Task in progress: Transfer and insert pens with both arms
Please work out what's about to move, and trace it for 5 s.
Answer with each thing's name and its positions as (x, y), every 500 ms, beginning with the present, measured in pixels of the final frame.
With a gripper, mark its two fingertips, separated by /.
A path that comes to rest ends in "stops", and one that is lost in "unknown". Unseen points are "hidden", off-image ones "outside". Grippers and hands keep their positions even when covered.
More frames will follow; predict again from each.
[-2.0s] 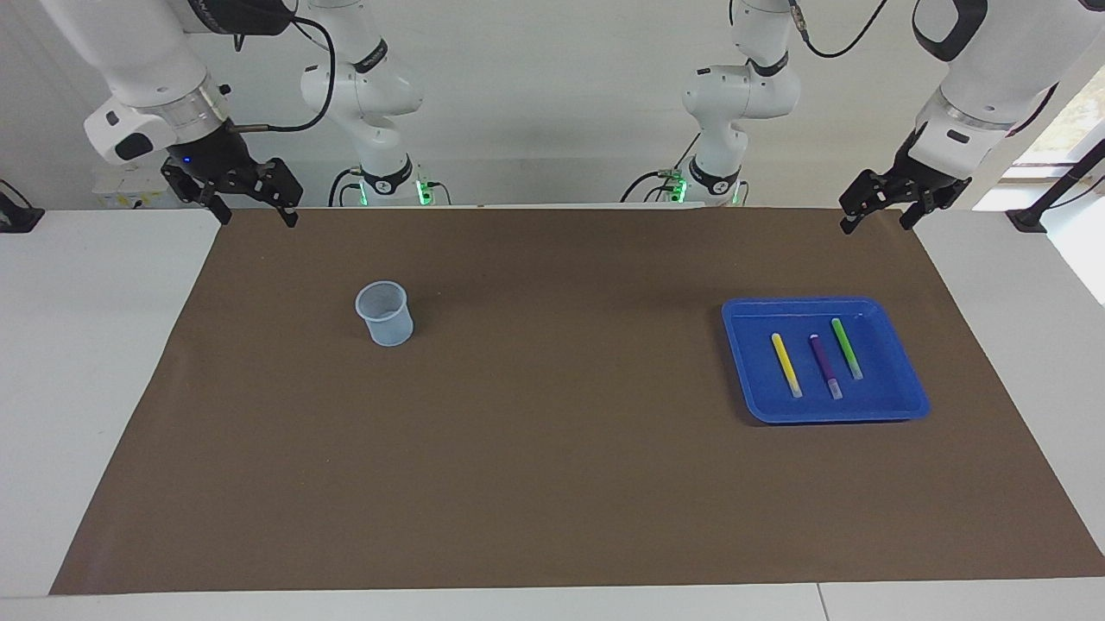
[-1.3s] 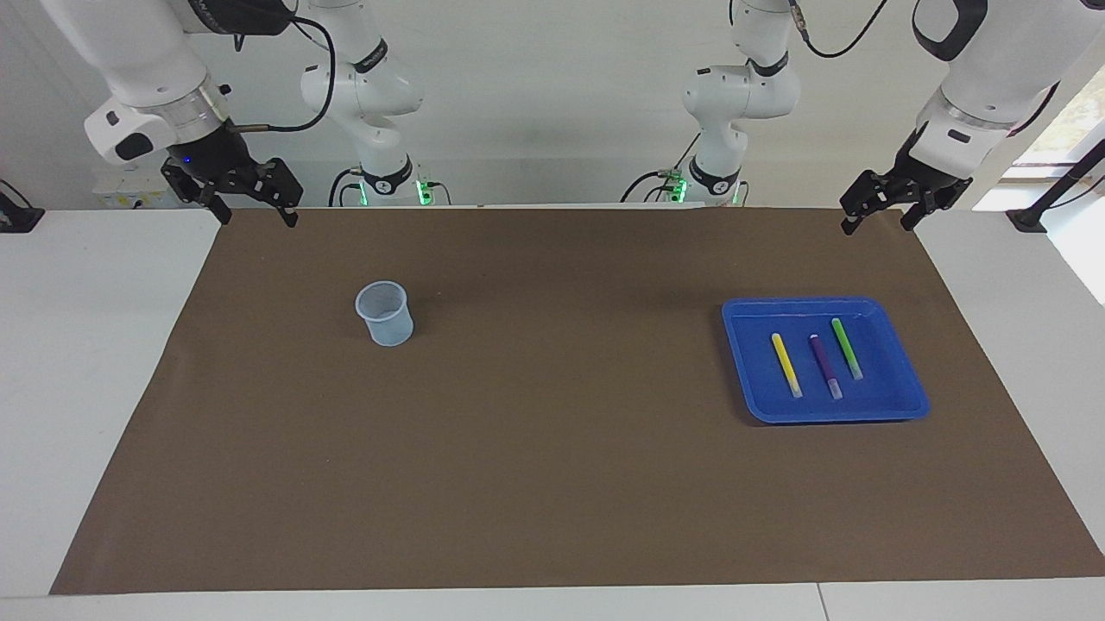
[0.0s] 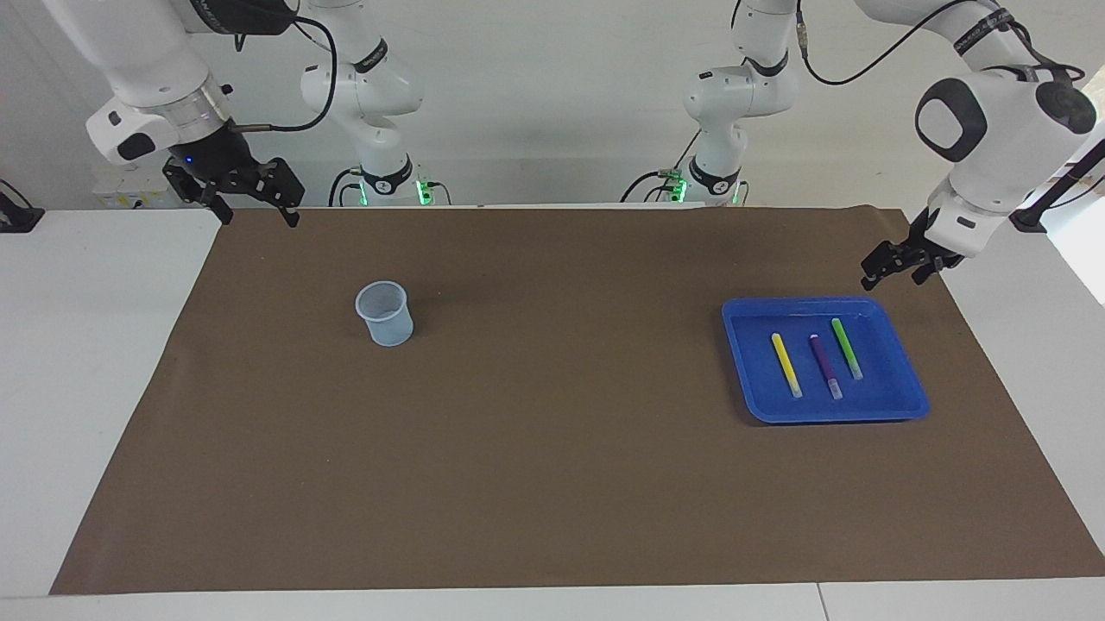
green pen: (846, 348) (846, 348) (846, 348) (846, 348) (847, 348) (854, 348) (865, 346) (861, 316) (778, 271) (688, 238) (594, 225)
robot's left gripper: (869, 286)/(916, 280) (855, 342)/(899, 339) (842, 356)/(881, 356) (837, 359)/(869, 360) (842, 361)/(859, 361) (848, 362)/(856, 362) (868, 359)/(876, 359) (866, 327)/(873, 324) (784, 278)/(786, 273) (673, 244)/(674, 236) (575, 236)/(575, 229)
robot's right gripper: (228, 217)/(292, 220) (228, 217)/(292, 220) (228, 217)/(292, 220) (231, 218)/(295, 220) (233, 218)/(297, 220) (233, 218)/(297, 220) (233, 218)/(297, 220) (233, 218)/(297, 220) (233, 218)/(297, 220) (233, 218)/(298, 220) (329, 214)/(389, 202)

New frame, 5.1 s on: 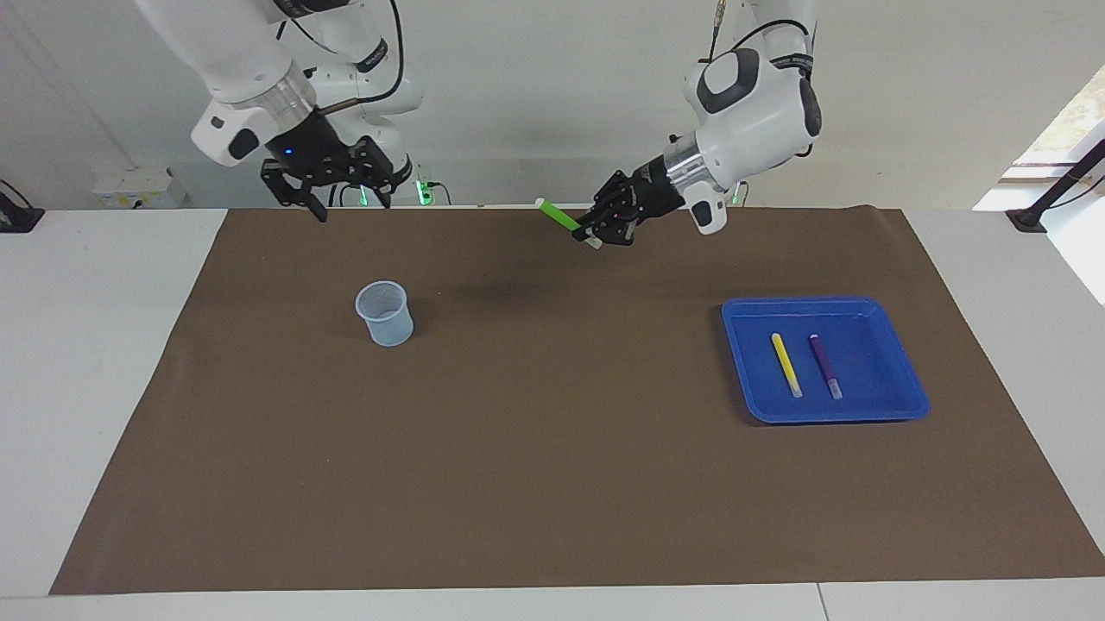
green pen: (568, 223) (527, 223) (527, 223) (528, 223) (529, 222) (530, 221) (530, 224) (510, 235) (462, 257) (391, 279) (376, 292)
robot's left gripper: (556, 234)/(556, 227) (533, 235)/(531, 229) (533, 234)/(531, 228) (534, 234)/(532, 227) (536, 234)/(534, 227) (536, 234)/(534, 227) (538, 234)/(536, 227) (546, 244)/(535, 208) (577, 261)/(559, 219) (610, 270)/(602, 229) (677, 296)/(674, 260)
robot's right gripper: (375, 209)/(433, 190) (430, 212)/(480, 189) (498, 202)/(546, 180) (499, 200)/(542, 181) (504, 207)/(533, 194) (507, 208)/(529, 199) (510, 209)/(519, 205) (481, 224)/(491, 221) (406, 255)/(416, 251) (364, 265)/(374, 261) (356, 273)/(366, 269)

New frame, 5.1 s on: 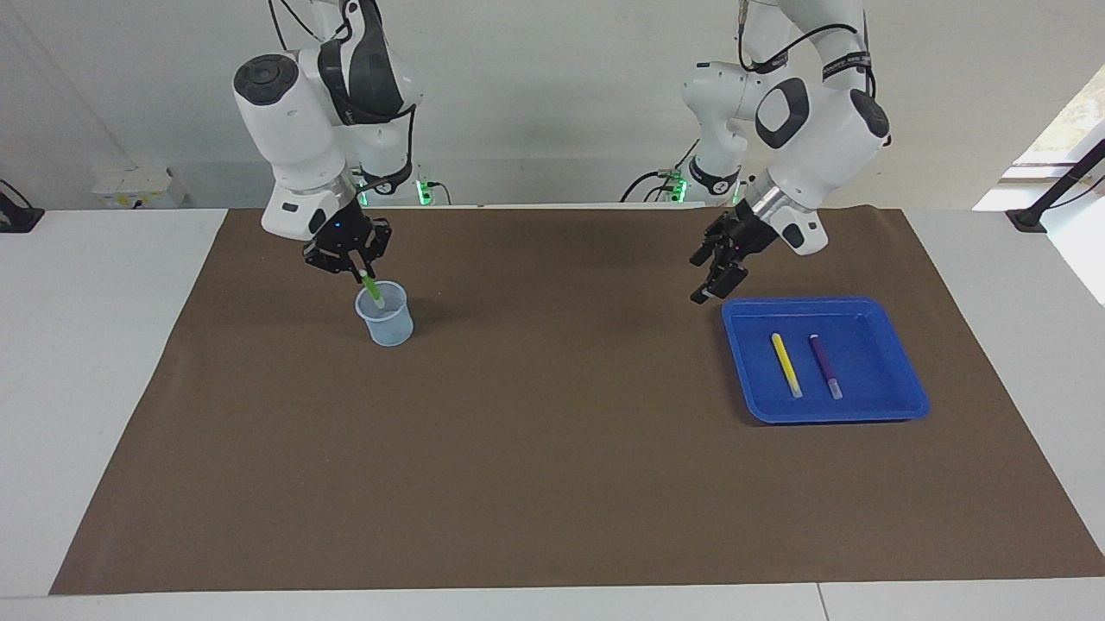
green pen: (375, 293) (380, 304) (385, 321) stops
purple pen: (825, 366) (825, 366) (825, 366) (825, 366) (825, 366) (825, 366) (827, 364) (808, 325) (743, 273) (687, 246) (658, 229)
robot's left gripper: (688, 299)/(686, 264) (758, 320)/(775, 294) (806, 346)/(839, 330) (818, 369)/(859, 361) (813, 378)/(847, 373) (825, 377)/(833, 376) (828, 374)/(835, 372) (820, 333)/(826, 330) (732, 278)/(735, 273) (672, 250)/(672, 242) (649, 233)/(650, 226)
robot's right gripper: (358, 274)/(367, 270) (362, 284)/(373, 279) (337, 283)/(388, 263) (384, 262)/(435, 239) (485, 228)/(530, 213) (527, 217)/(571, 205) (546, 207)/(590, 195) (552, 203)/(596, 191) (559, 200)/(602, 188) (582, 188)/(624, 176) (597, 190)/(628, 179)

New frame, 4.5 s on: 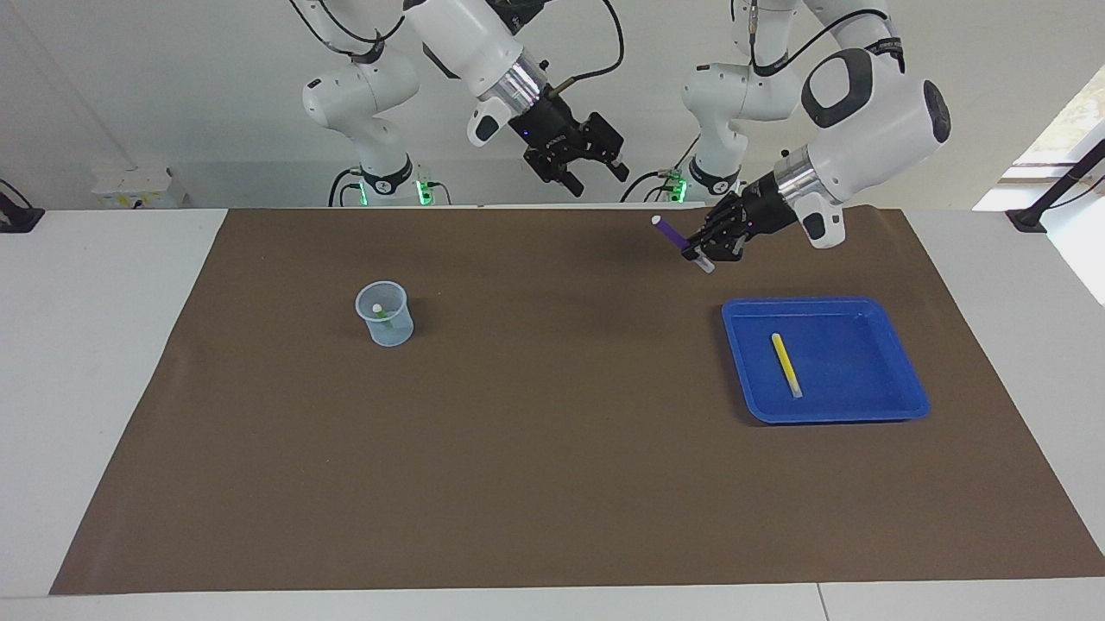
purple pen: (682, 243) (656, 228) (635, 216) (635, 216) (608, 219) (527, 224) (422, 232) (390, 248) (376, 270) (374, 281) (375, 294)
robot's left gripper: (670, 249)/(670, 241) (649, 232)/(649, 224) (639, 229)/(640, 221) (639, 229)/(639, 221) (639, 233)/(639, 221) (660, 249)/(655, 208) (710, 273)/(709, 238) (766, 284)/(783, 258) (803, 295)/(848, 288) (786, 354)/(833, 352) (774, 369)/(818, 367)
robot's right gripper: (584, 188)/(626, 175) (598, 191)/(627, 180) (604, 204)/(632, 194) (612, 203)/(627, 197) (611, 205)/(620, 202) (514, 212)/(524, 210) (394, 228)/(405, 226) (368, 245)/(378, 243) (364, 256)/(375, 254) (358, 268)/(368, 266) (365, 285)/(374, 283)

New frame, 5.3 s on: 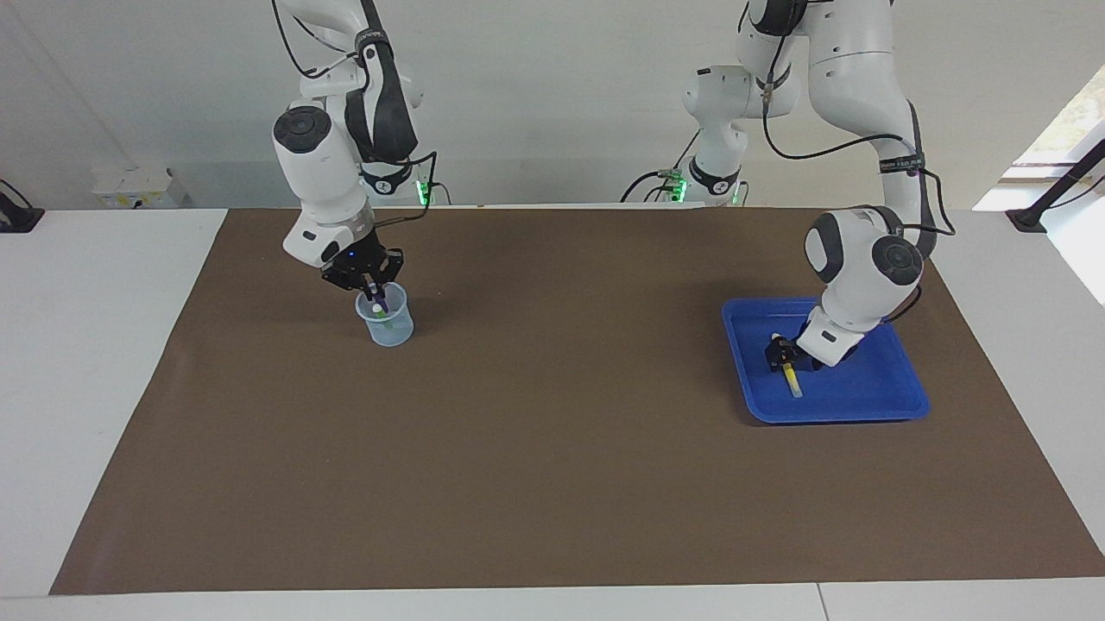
purple pen: (378, 302) (381, 307) (389, 323) stops
yellow pen: (786, 366) (786, 365) (793, 359) (794, 306) (751, 270) (626, 224) (601, 223) stops
robot's left gripper: (774, 371)/(814, 369) (783, 374)/(792, 373) (790, 370)/(798, 370) (793, 320)/(800, 317) (728, 251)/(731, 245) (628, 234)/(628, 227) (596, 232)/(595, 224) stops
robot's right gripper: (368, 292)/(378, 290) (369, 296)/(379, 294) (355, 296)/(391, 289) (349, 282)/(392, 273) (402, 258)/(451, 240) (492, 207)/(530, 193) (571, 188)/(605, 174) (564, 200)/(592, 189) (566, 205)/(586, 197) (564, 212)/(583, 205) (569, 211)/(577, 208)

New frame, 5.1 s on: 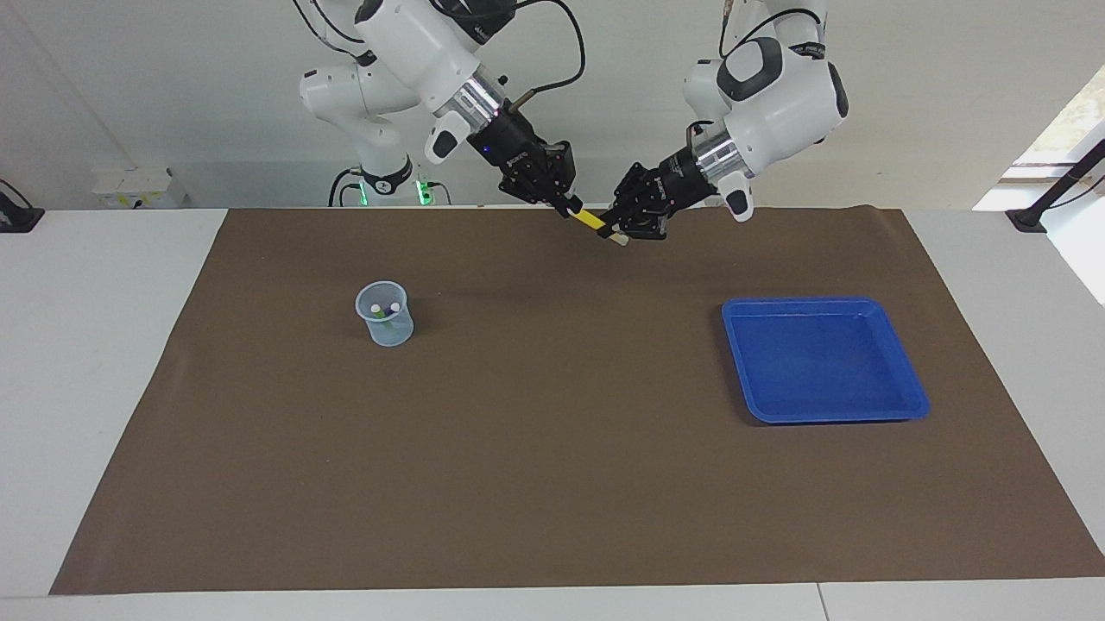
yellow pen: (597, 224) (526, 222) (452, 226) (387, 243) (378, 282) (380, 296) (382, 304) stops
robot's left gripper: (600, 234)/(598, 226) (608, 244)/(599, 216) (625, 253)/(609, 208) (668, 268)/(644, 223) (710, 280)/(678, 235) (724, 289)/(702, 251) (763, 282)/(776, 254) (826, 262)/(865, 242) (835, 222)/(889, 216) (843, 233)/(899, 231) (826, 215)/(886, 216)
robot's right gripper: (569, 211)/(577, 209) (538, 216)/(547, 214) (421, 222)/(431, 219) (364, 250)/(374, 246) (372, 265)/(381, 261) (364, 272)/(393, 258) (327, 222)/(383, 200) (289, 192)/(350, 171) (282, 177)/(348, 163) (250, 207)/(315, 196) (251, 205)/(317, 194)

